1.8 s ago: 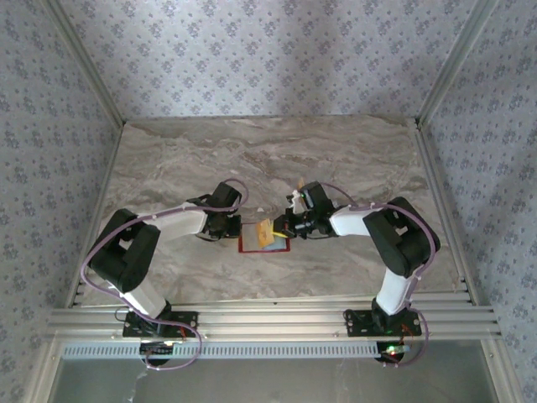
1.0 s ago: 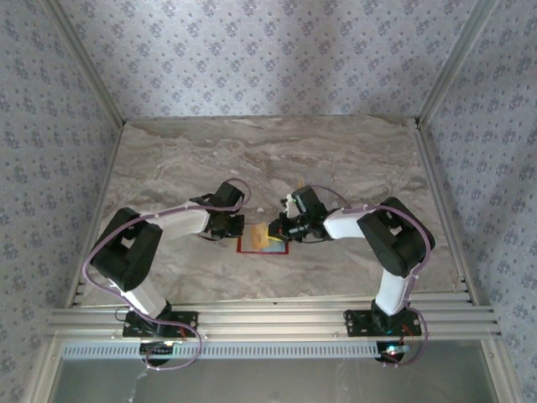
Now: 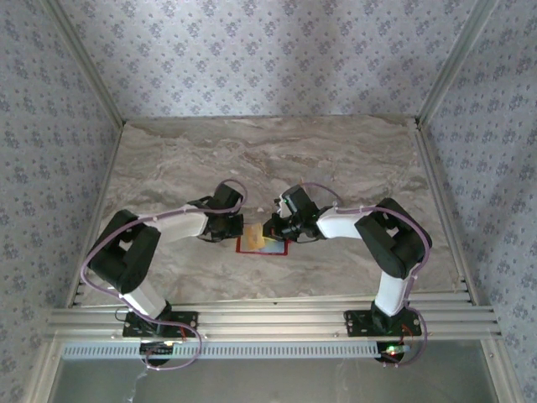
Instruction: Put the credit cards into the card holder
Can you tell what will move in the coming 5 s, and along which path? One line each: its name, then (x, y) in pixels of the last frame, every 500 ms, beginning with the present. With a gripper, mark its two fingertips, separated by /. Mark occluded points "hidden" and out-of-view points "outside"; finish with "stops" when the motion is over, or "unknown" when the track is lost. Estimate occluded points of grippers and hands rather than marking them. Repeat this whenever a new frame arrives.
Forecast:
robot's right gripper: (262, 235)/(263, 235) (259, 237)/(259, 238) (256, 239)/(256, 239) (255, 240)/(259, 240) (265, 236)/(270, 235) (268, 226)/(277, 224) (271, 231)/(280, 228) (273, 234)/(280, 231) (275, 232)/(276, 232) (270, 224)/(270, 224) (258, 229)/(260, 229)

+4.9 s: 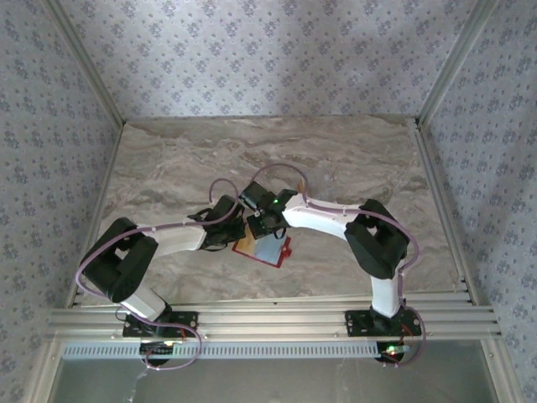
red card holder: (262, 245) (261, 247) (261, 248) (262, 247) (266, 241) (270, 239) stops
gold credit card: (248, 240) (249, 240) (249, 241) (251, 239) (255, 237) (258, 239) stops
robot's left gripper: (239, 234)/(239, 234) (240, 233)/(240, 233) (240, 233)/(241, 233) (241, 234)/(241, 233) (240, 233)/(241, 233) (238, 247)/(241, 246) (241, 246)/(244, 245) (245, 248)/(248, 247) stops
robot's right gripper: (260, 228)/(262, 228) (248, 223)/(254, 222) (259, 224)/(267, 222) (275, 251)/(281, 249) (274, 232)/(283, 229) (274, 220)/(284, 216) (276, 227)/(285, 223) (277, 228)/(284, 225) (280, 227)/(281, 227) (282, 222)/(288, 220) (282, 226)/(289, 223)

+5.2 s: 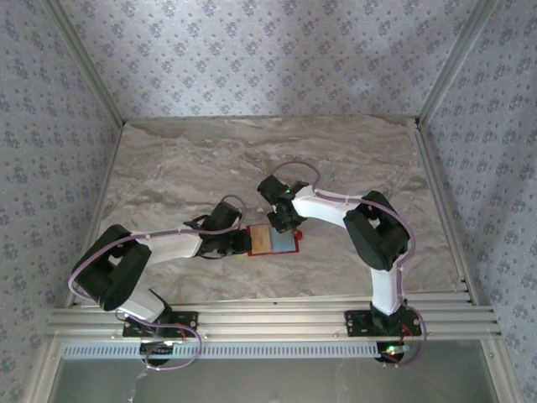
robot's left gripper: (247, 247)/(250, 246) (247, 247)/(250, 246) (247, 247)/(250, 247) (248, 246)/(251, 246) (246, 247)/(251, 246) (232, 244)/(240, 243) (237, 229)/(247, 227) (246, 226)/(255, 223) (249, 224)/(257, 221) (253, 221)/(259, 218) (262, 210)/(266, 208)
robot's right gripper: (282, 226)/(289, 223) (284, 225)/(284, 225) (278, 222)/(279, 222) (262, 224)/(266, 223) (253, 225)/(264, 223) (261, 219)/(274, 217) (292, 184)/(305, 182) (294, 190)/(306, 188) (289, 190)/(300, 188) (285, 190)/(295, 189) (285, 191)/(294, 190)

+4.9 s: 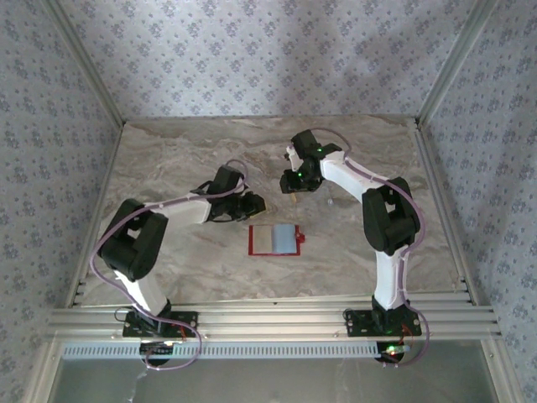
gold credit card: (294, 191) (294, 191) (294, 191) (294, 191) (294, 191) (295, 191) (297, 191) (301, 190) (304, 190) stops
robot's left gripper: (261, 211)/(265, 209) (274, 197)/(274, 197) (283, 193)/(283, 193) (287, 193)/(287, 192) (291, 192)/(291, 192) (293, 191)/(293, 191) (294, 193)/(294, 192) (299, 190)/(300, 190) (303, 191)/(304, 190) stops
robot's right gripper: (285, 190)/(294, 189) (286, 191)/(295, 190) (286, 191)/(296, 190) (286, 194)/(295, 194) (289, 194)/(295, 194) (293, 192)/(296, 192) (299, 191)/(299, 191) (302, 189)/(302, 189) (304, 189)/(306, 189) (303, 188)/(304, 188) (306, 185)/(307, 185)

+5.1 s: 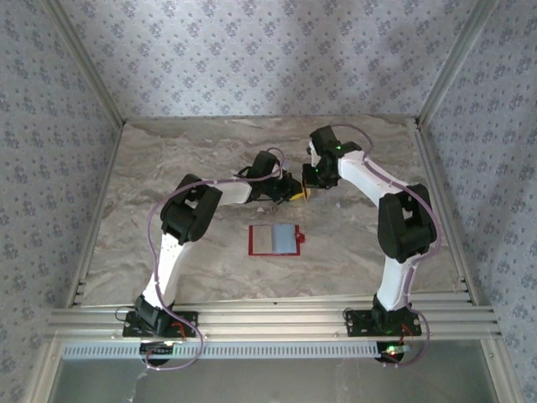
gold credit card: (306, 189) (310, 186) (310, 186) (310, 186) (289, 208) (282, 222) (280, 232) (279, 238) stops
robot's left gripper: (303, 194)/(304, 193) (300, 194)/(302, 193) (295, 199)/(296, 198) (283, 197)/(286, 195) (248, 228)/(258, 227) (241, 235)/(252, 234) stops
robot's right gripper: (308, 184)/(309, 184) (314, 178)/(315, 178) (314, 178)/(315, 178) (315, 178)/(316, 178) (293, 207)/(294, 207) (283, 231)/(284, 231) (285, 235)/(285, 235) stops

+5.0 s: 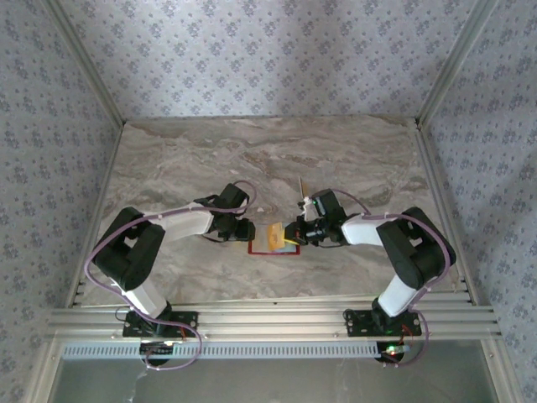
gold credit card: (275, 237) (273, 236) (270, 236) (263, 237) stops
robot's right gripper: (282, 237)/(283, 238) (280, 237)/(280, 237) (277, 237)/(277, 237) (270, 238)/(270, 238) (267, 239)/(268, 239) (278, 236)/(284, 236) (277, 220)/(286, 217) (281, 230)/(289, 227) (284, 228)/(284, 228) (277, 226)/(278, 226) (280, 226)/(287, 224)

